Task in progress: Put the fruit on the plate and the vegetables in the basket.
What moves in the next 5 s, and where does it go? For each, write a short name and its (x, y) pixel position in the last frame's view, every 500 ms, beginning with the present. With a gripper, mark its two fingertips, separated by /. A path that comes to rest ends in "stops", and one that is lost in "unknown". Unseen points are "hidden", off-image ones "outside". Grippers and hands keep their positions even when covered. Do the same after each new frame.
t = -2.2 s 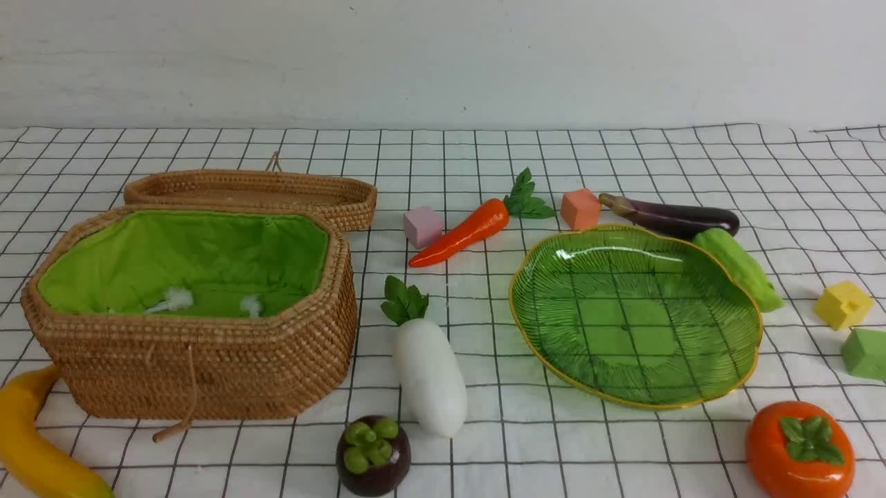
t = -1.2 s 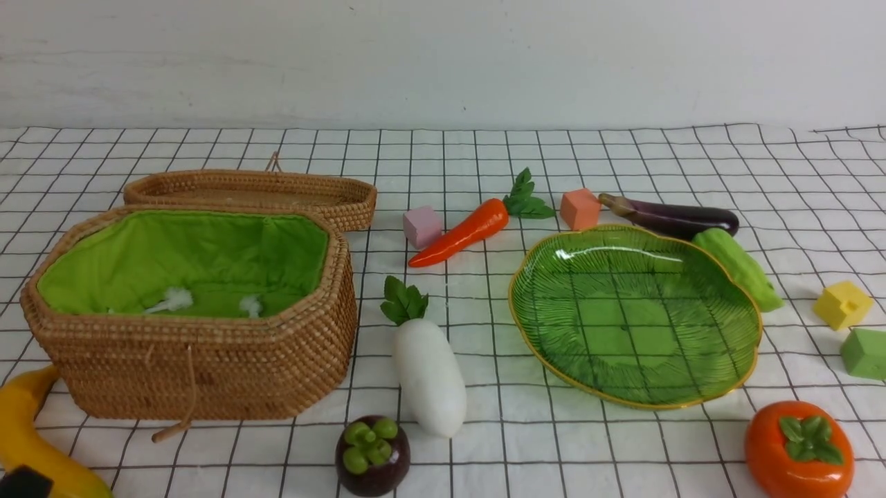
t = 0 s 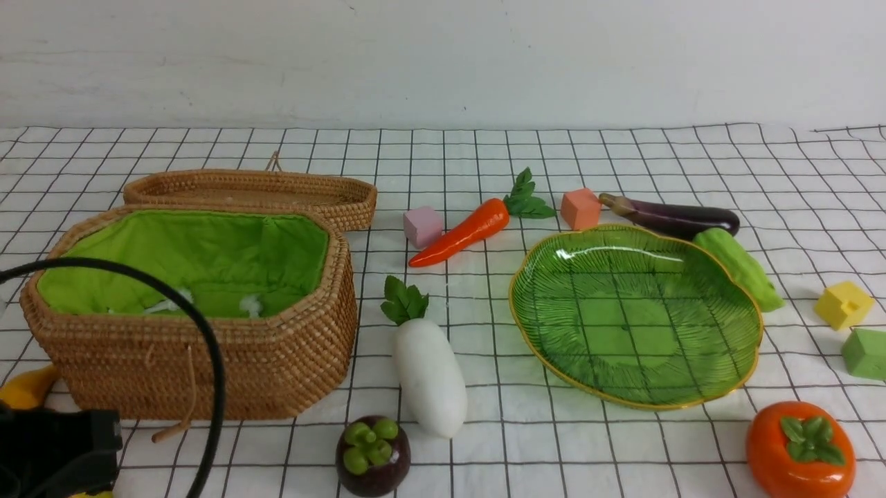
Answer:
yellow banana: (28, 441) (28, 441) (28, 441) (28, 441) (15, 441) (6, 441) (4, 440) hidden (0, 263) (338, 240) (562, 259)
robot's left gripper: (111, 464)/(111, 464) (38, 419)/(39, 419) outside outside/(30, 451) outside/(42, 462) outside/(38, 465) outside/(38, 462) outside outside (277, 213)/(313, 240) (583, 254)/(605, 282)

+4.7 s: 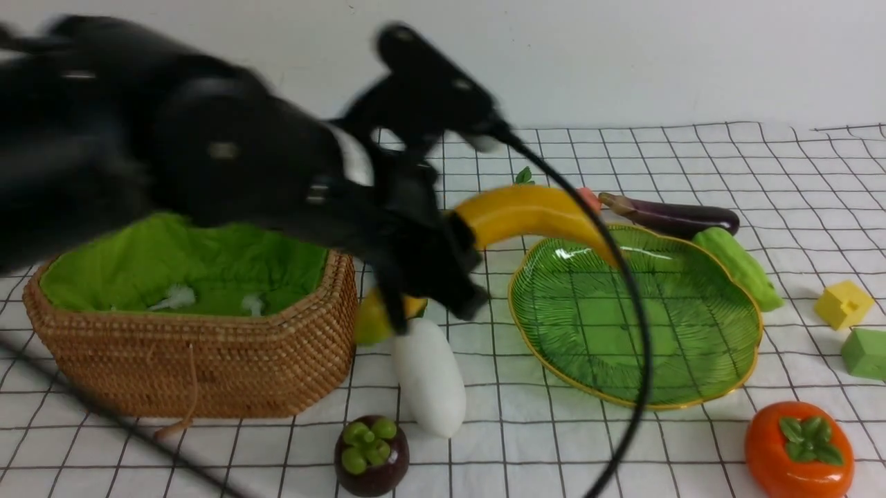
yellow banana: (479, 231) (604, 273) (646, 293) (633, 295) stops
purple mangosteen: (372, 454) (372, 454) (372, 454) (372, 454) hidden (372, 461) (396, 442) (596, 358) (637, 336) stops
robot's left gripper: (429, 232)/(458, 265) (620, 277)/(641, 302) (620, 262)/(666, 309) (502, 244)/(502, 245) (350, 462)/outside (367, 412)/(412, 477) (350, 443)/outside (624, 296)/(678, 347) (659, 300)/(714, 354) (590, 286)/(600, 291) (424, 372)/(460, 382)

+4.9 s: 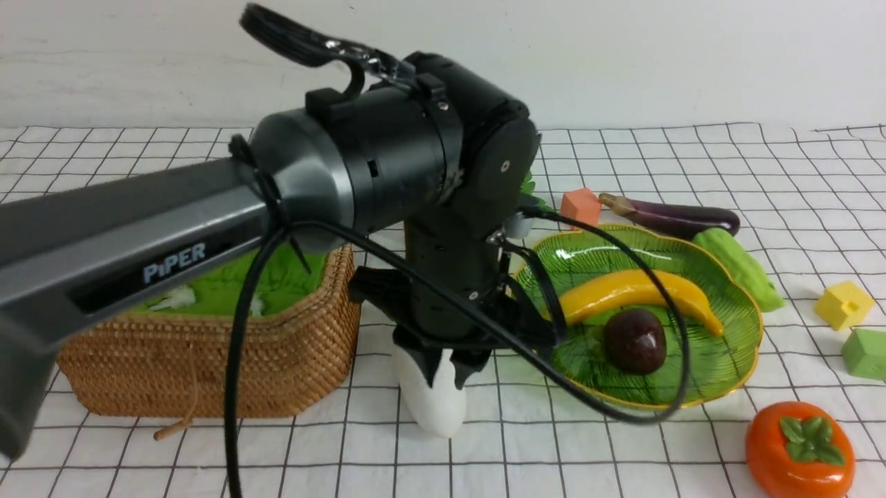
white radish: (425, 365) (435, 361) (458, 344) (282, 206) (245, 262) (215, 307) (215, 307) hidden hidden (215, 307) (215, 307)
orange carrot: (478, 224) (478, 224) hidden (478, 224) (478, 224) (478, 224) (478, 224) (478, 224) (482, 226) (484, 208) (436, 140)
robot's left gripper: (442, 372)/(464, 380) (409, 378)/(473, 394) (434, 357)/(492, 382) (250, 213)/(288, 265) (159, 217)/(182, 268) (168, 219)/(200, 262) (441, 222)/(449, 228) (460, 212)/(493, 251) (460, 240)/(483, 271) (462, 245)/(476, 261) (386, 152)/(401, 175)

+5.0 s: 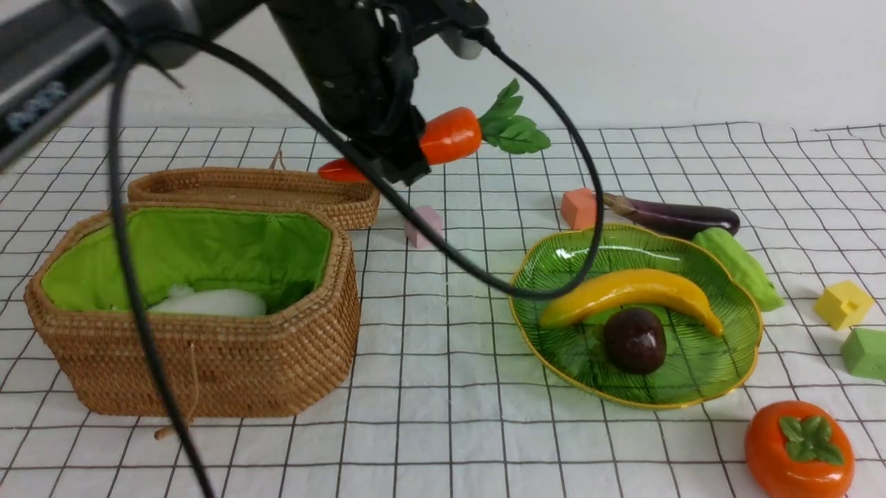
orange carrot: (436, 140) (186, 249) hidden hidden hidden hidden hidden hidden hidden hidden hidden
orange persimmon: (799, 450) (799, 450) (799, 450) (799, 450) (799, 450) (799, 450) (799, 450) (788, 452) (793, 445) (765, 401) (711, 335)
robot's left gripper: (386, 152)/(401, 175) (136, 242)/(141, 271) (135, 214)/(178, 276) (112, 182)/(112, 182) (156, 392)/(156, 392) (301, 419)/(301, 419) (301, 433)/(301, 433) (302, 436)/(302, 436) (302, 445)/(302, 445) (302, 417)/(302, 417) (301, 362)/(301, 362)
robot's right gripper: outside outside outside (655, 315)/(678, 300) (695, 207)/(715, 202) (774, 265)/(795, 265) (821, 441)/(876, 468) (766, 417)/(820, 457) (764, 431)/(813, 464) (764, 336)/(813, 357) (682, 296)/(737, 304)

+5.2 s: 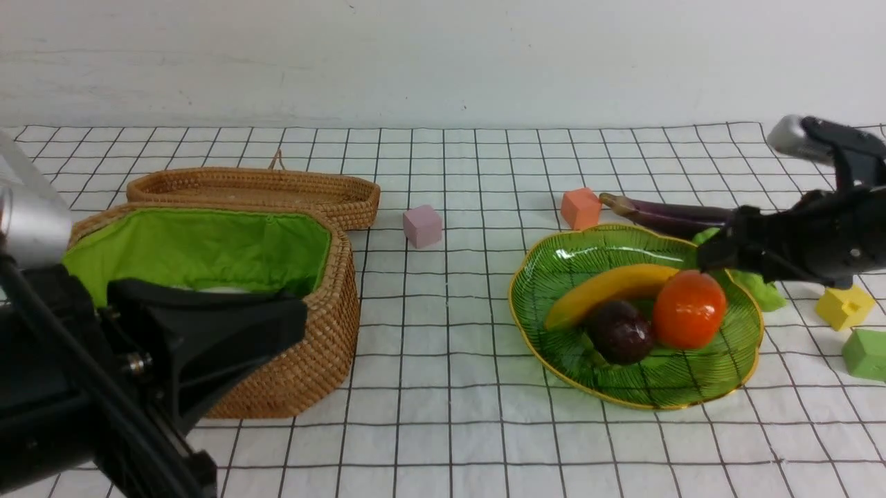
orange persimmon: (689, 308) (694, 321) (703, 332) (713, 339) stops
green gourd: (738, 268) (738, 268) (745, 270) (756, 273) (764, 275) (586, 182) (299, 148) (228, 226) (260, 277) stops
robot's left gripper: (297, 321)/(297, 321) (268, 220)/(268, 220) (283, 252)/(283, 252) (283, 253)/(283, 253) (284, 254)/(284, 254) (235, 243)/(235, 243) (65, 280)/(65, 280) (14, 292)/(15, 292) (179, 356)/(179, 356) (208, 311)/(208, 311) (208, 309)/(208, 309)
robot's right gripper: (694, 260)/(753, 268) (737, 218)/(776, 220) (711, 248)/(751, 250) (735, 257)/(777, 260) (725, 277)/(763, 281) (632, 137)/(668, 135) (164, 150)/(203, 115) (144, 207)/(198, 154) (628, 147)/(636, 142) (729, 226)/(753, 193) (703, 232)/(721, 195)

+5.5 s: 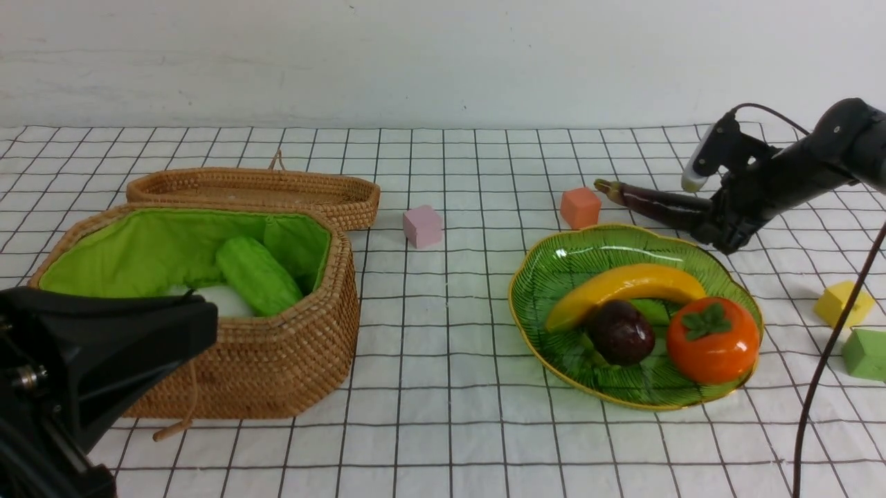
purple eggplant: (669, 209) (627, 106) (250, 161) (189, 254) (205, 290) stops
robot's left gripper: (211, 320)/(211, 321) (125, 270)/(125, 270) outside outside outside (7, 485)/(7, 485) outside outside outside outside outside
robot's right gripper: (695, 240)/(709, 212) (693, 171)/(718, 154) (244, 197)/(271, 166) (194, 268)/(237, 206) (440, 212)/(441, 211) (668, 462)/(670, 459) (736, 453)/(739, 450) outside outside stops

